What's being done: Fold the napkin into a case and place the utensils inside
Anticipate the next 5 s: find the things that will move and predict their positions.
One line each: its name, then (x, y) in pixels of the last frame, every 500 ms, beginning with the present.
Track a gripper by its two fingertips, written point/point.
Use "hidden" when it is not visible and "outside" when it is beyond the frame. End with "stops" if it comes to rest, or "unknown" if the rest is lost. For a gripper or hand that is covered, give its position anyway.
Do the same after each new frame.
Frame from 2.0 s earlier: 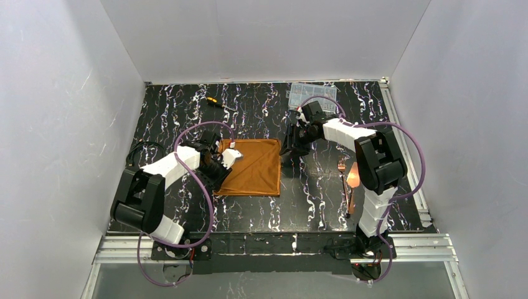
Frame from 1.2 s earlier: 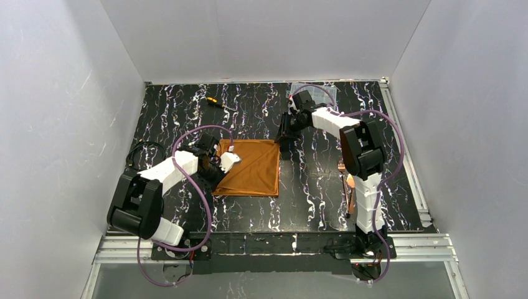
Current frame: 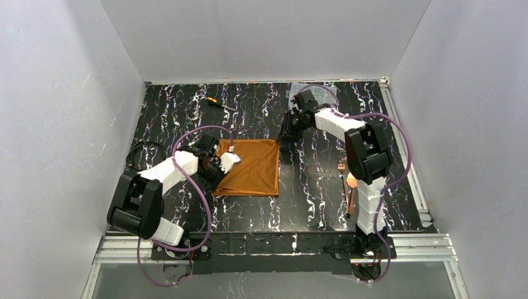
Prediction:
right gripper: (277, 139)/(280, 142) (277, 144)/(279, 146) (276, 142)/(279, 145) (275, 138)/(280, 142) (275, 136)/(282, 141) (280, 146)/(289, 152) (281, 172)/(287, 180) (277, 168)/(284, 173) (275, 164)/(283, 168) stops

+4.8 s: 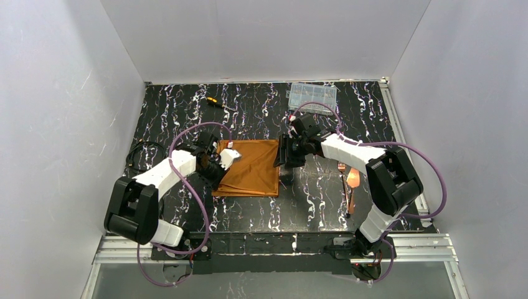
left gripper: (213, 188)/(216, 190) (210, 192)/(213, 192) (209, 193)/(213, 195) (207, 194)/(213, 197) (209, 189)/(216, 192) (215, 191)/(220, 194) (216, 192)/(221, 194) (208, 181)/(217, 183) (206, 179)/(215, 183) (205, 181)/(213, 187) (204, 183)/(211, 190)
right gripper: (275, 164)/(283, 168) (272, 162)/(280, 166) (268, 148)/(276, 152) (268, 144)/(276, 147) (269, 143)/(275, 146) (270, 145)/(274, 147) (269, 147)/(273, 149) (266, 143)/(274, 145) (266, 155)/(275, 157) (267, 171)/(276, 174) (268, 186)/(276, 189)

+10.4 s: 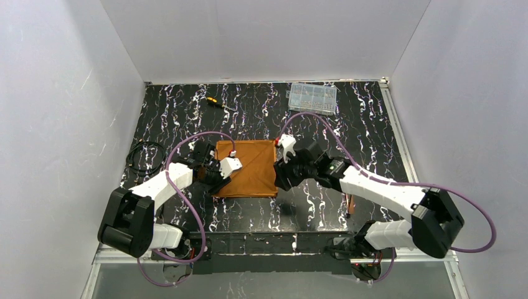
left gripper: (210, 192)/(214, 195) (210, 192)/(214, 195) (210, 192)/(214, 195) (209, 191)/(213, 195) (207, 190)/(211, 194) (209, 187)/(211, 196) (213, 190)/(212, 200) (214, 192)/(213, 201) (216, 192)/(215, 202) (220, 192)/(220, 202) (224, 193)/(224, 202)
right gripper: (276, 184)/(285, 191) (265, 194)/(275, 201) (263, 198)/(271, 204) (262, 197)/(269, 201) (263, 197)/(268, 200) (264, 194)/(268, 196) (265, 188)/(268, 189) (266, 185)/(269, 186) (267, 180)/(270, 182) (267, 176)/(270, 177) (267, 172)/(270, 174)

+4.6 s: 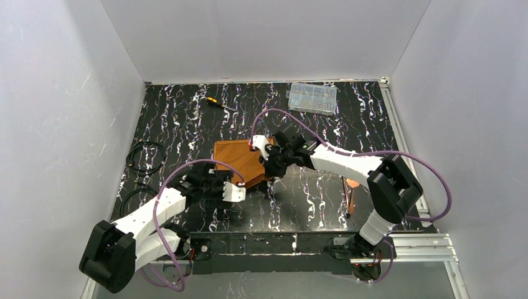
orange cloth napkin: (243, 165) (243, 164) (243, 162) (243, 162) (244, 162) (247, 173) (251, 191) (253, 192) (250, 181) (244, 189) (247, 187)
left gripper: (222, 192)/(221, 202) (225, 193)/(224, 202) (224, 194)/(224, 202) (226, 194)/(225, 200) (225, 191)/(225, 194) (222, 181)/(223, 184) (218, 183)/(219, 185) (214, 173)/(216, 174) (210, 163)/(212, 165) (203, 182)/(204, 184) (213, 166)/(215, 168)
right gripper: (266, 175)/(270, 177) (267, 171)/(271, 173) (268, 167)/(271, 169) (267, 166)/(270, 168) (269, 166)/(272, 168) (276, 166)/(279, 168) (278, 168)/(280, 170) (279, 161)/(281, 163) (279, 154)/(281, 156) (282, 170)/(285, 173) (280, 162)/(283, 164)

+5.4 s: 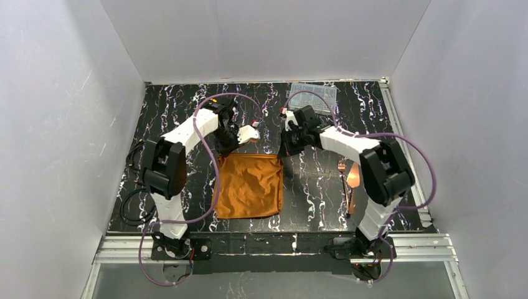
left gripper: (221, 154)/(224, 155) (219, 146)/(226, 147) (218, 137)/(228, 140) (208, 157)/(217, 160) (211, 155)/(218, 159) (213, 153)/(218, 155) (214, 150)/(218, 152) (214, 149)/(216, 151) (214, 147)/(217, 149) (212, 157)/(218, 159) (210, 168)/(219, 170)
right gripper: (279, 155)/(281, 157) (278, 149)/(283, 151) (278, 143)/(285, 145) (272, 153)/(278, 156) (271, 153)/(277, 155) (272, 151)/(277, 153) (273, 149)/(277, 151) (273, 148)/(276, 149) (273, 147)/(277, 149) (269, 155)/(276, 157) (264, 162)/(274, 165)

